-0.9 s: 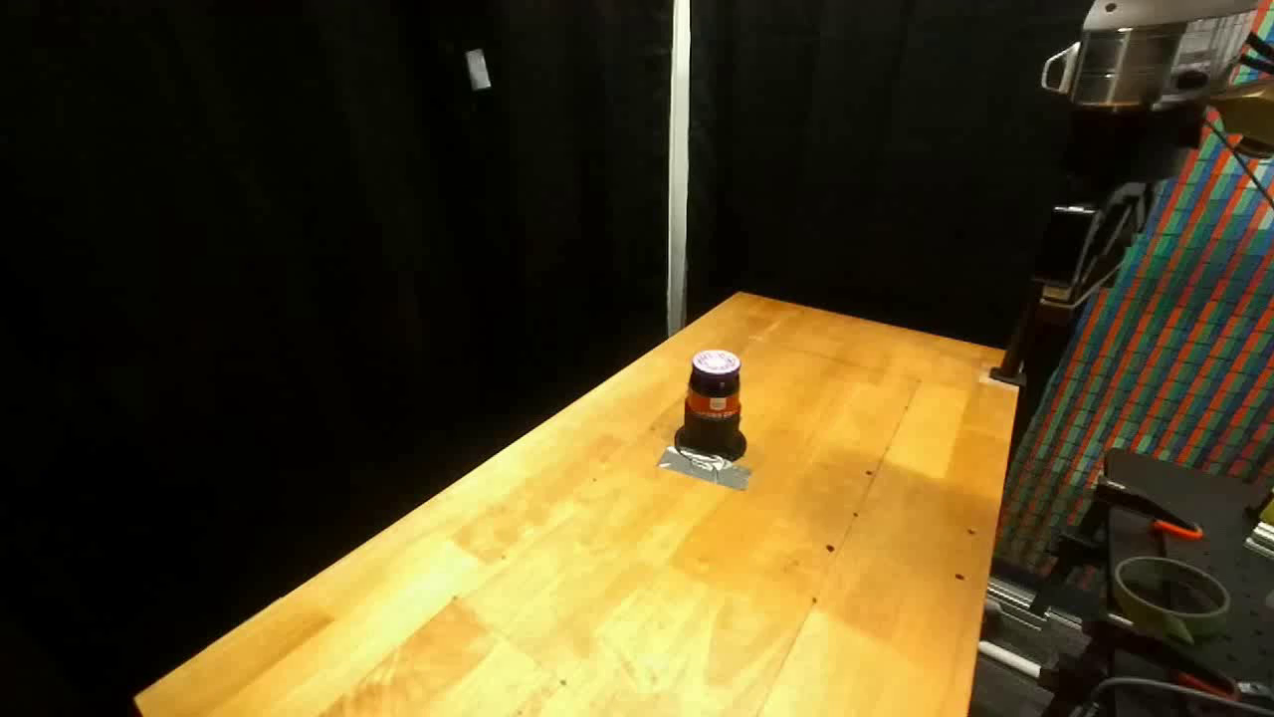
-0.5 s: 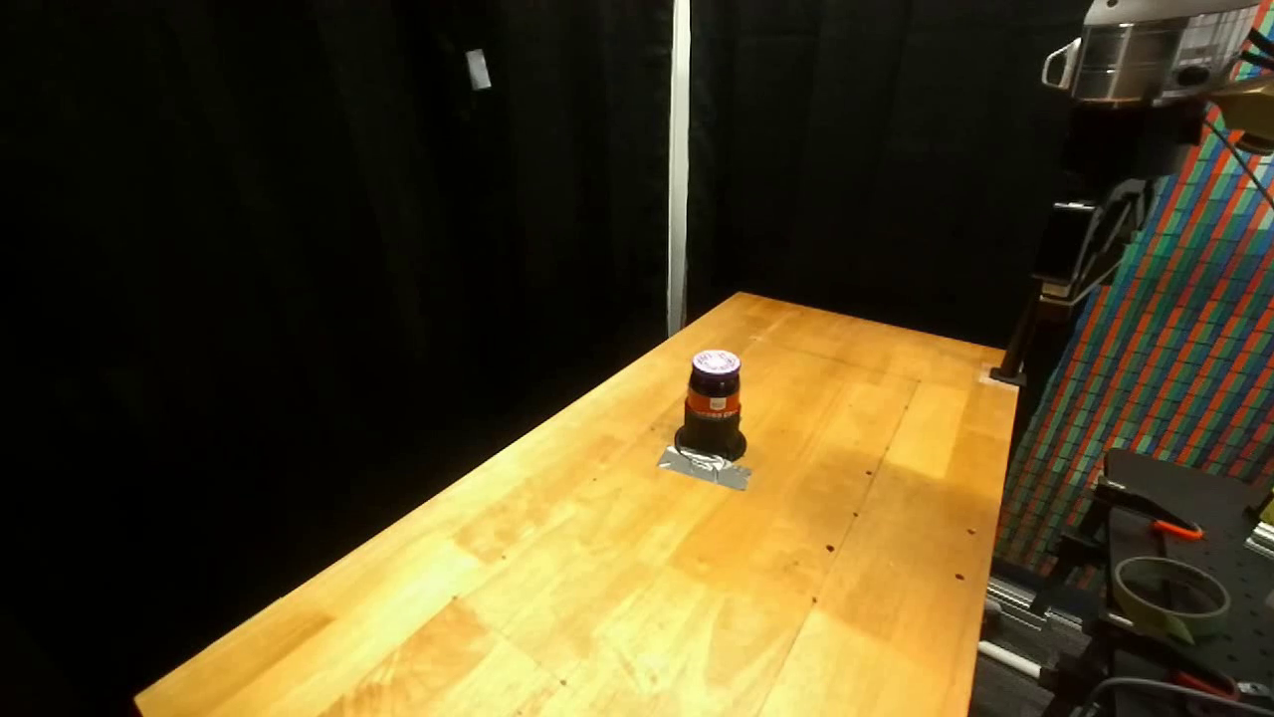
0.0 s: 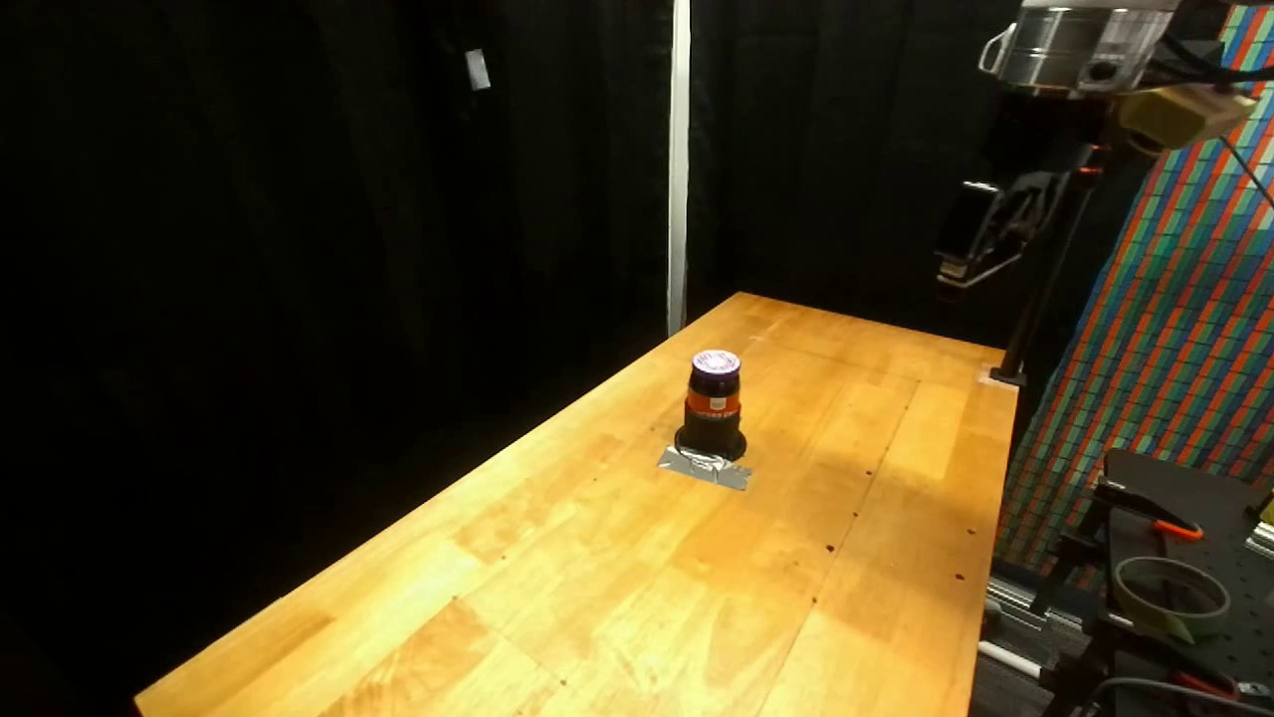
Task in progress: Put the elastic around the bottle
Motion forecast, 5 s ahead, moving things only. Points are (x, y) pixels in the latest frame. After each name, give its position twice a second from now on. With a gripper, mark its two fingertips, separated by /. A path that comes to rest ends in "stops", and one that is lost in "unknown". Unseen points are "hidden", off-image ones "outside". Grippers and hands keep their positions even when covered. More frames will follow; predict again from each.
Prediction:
thin elastic band: (979, 271) (811, 301) (740, 325) (717, 346) (709, 362) (713, 373) (721, 376) (727, 387) (736, 388) (726, 390) (723, 384)
gripper: (993, 274)/(948, 297) (811, 300)/(761, 309) (746, 320)/(695, 331) (733, 346)/(682, 359) (730, 359)/(679, 372) (733, 369)/(681, 381) (748, 377)/(695, 390) (759, 388)/(705, 402) (773, 393)/(719, 407) (761, 407)/(736, 412) (756, 402)/(753, 403)

